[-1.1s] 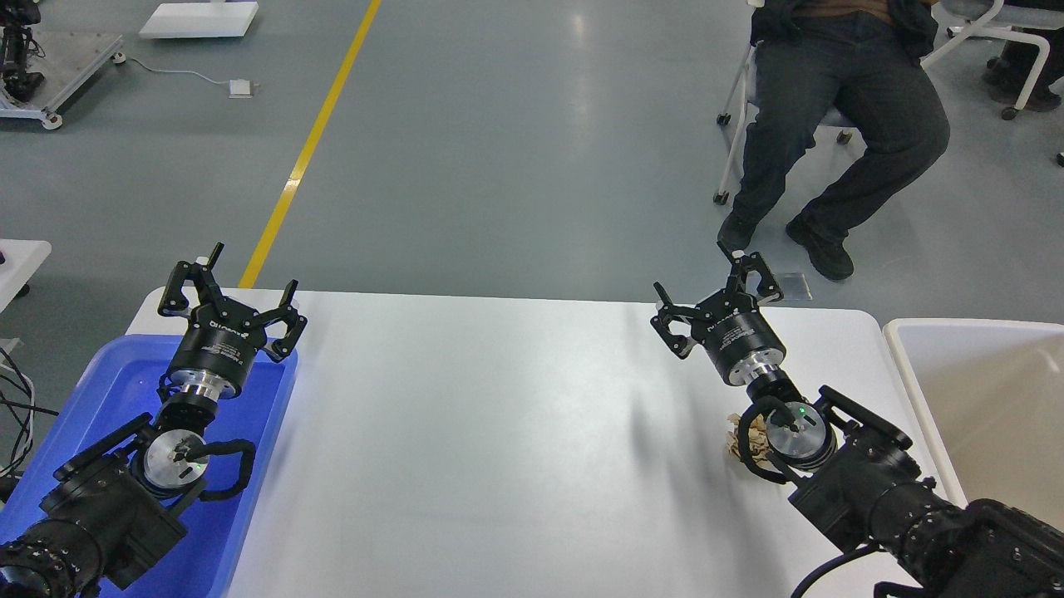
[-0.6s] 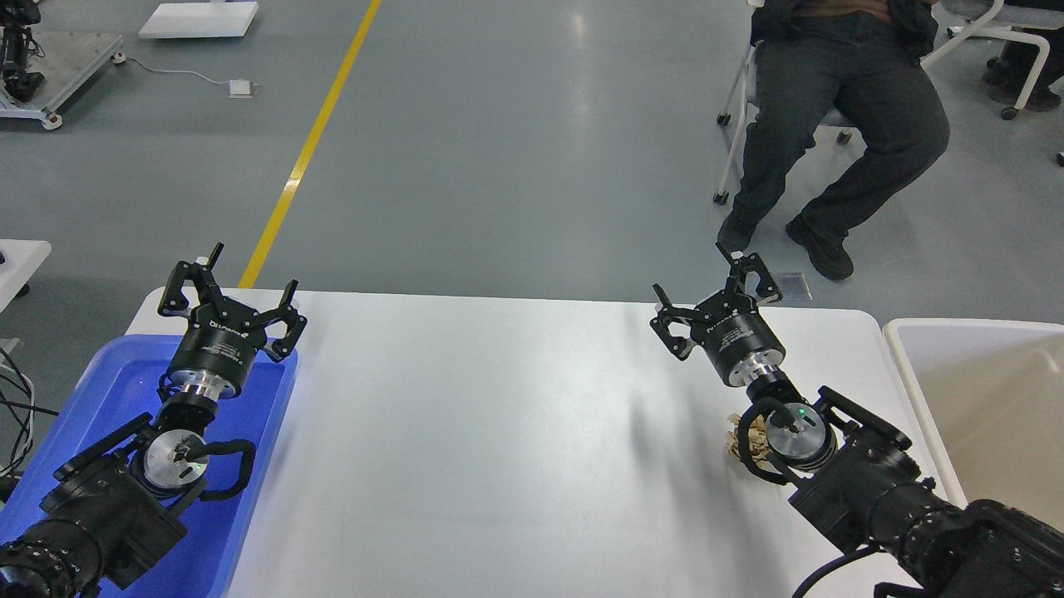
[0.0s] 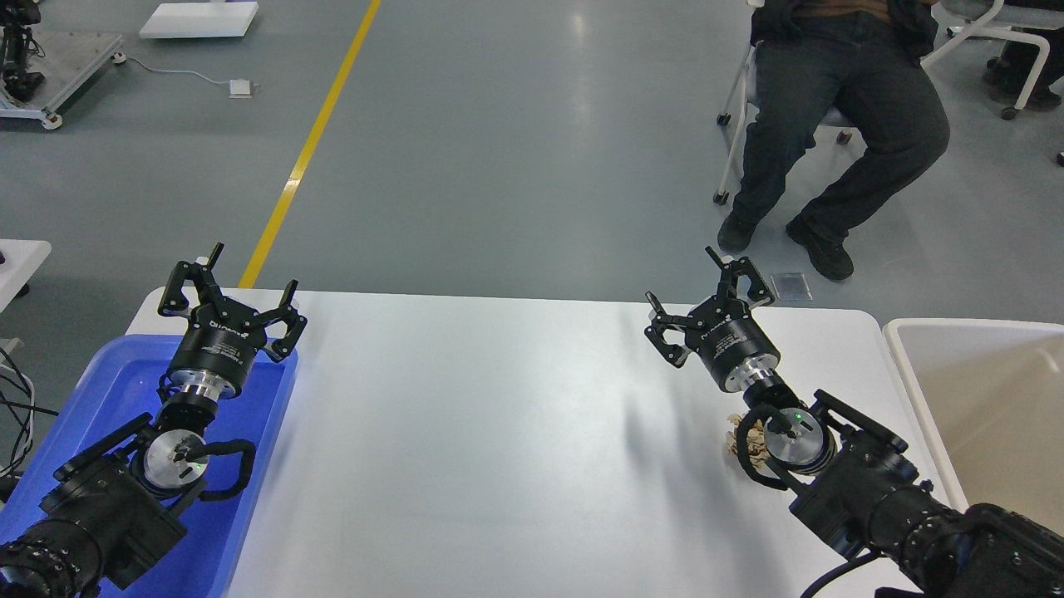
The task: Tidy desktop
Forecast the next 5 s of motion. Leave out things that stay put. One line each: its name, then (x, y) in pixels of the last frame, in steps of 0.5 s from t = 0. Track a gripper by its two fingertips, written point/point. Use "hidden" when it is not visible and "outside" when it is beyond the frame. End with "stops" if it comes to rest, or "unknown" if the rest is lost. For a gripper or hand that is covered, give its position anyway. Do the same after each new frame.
robot's right gripper: (713, 248)/(659, 287) (696, 247)/(646, 291) (755, 221)/(710, 272) (760, 256)/(754, 314) (743, 333)/(781, 360) (747, 377)/(794, 385) (745, 396)/(792, 399) (718, 402)/(765, 404) (718, 408)/(765, 410) (723, 415)/(736, 416) (730, 414)/(730, 414)

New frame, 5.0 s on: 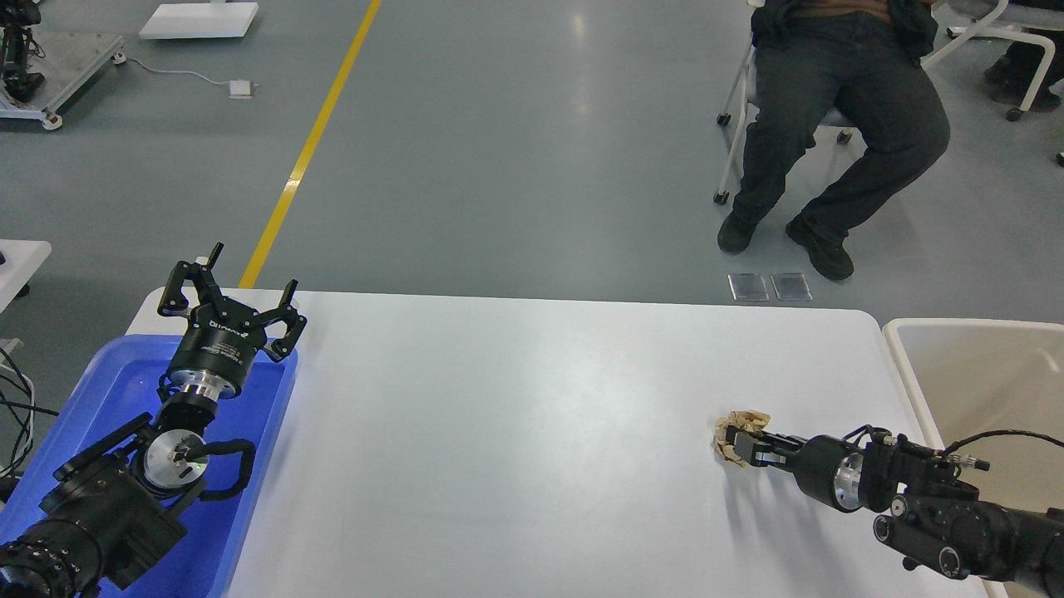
crumpled brown paper ball: (742, 437) (753, 403) (805, 326) (929, 246) (1031, 280) (1059, 374) (1034, 448) (1038, 481) (1016, 497) hidden hidden
robot's right gripper: (730, 416)/(730, 416) (741, 383)/(741, 383) (800, 290)/(800, 290) (911, 206)/(911, 206) outside outside (1057, 467)/(1057, 467) outside/(1062, 515) outside outside/(1057, 345) (970, 186)/(905, 232)

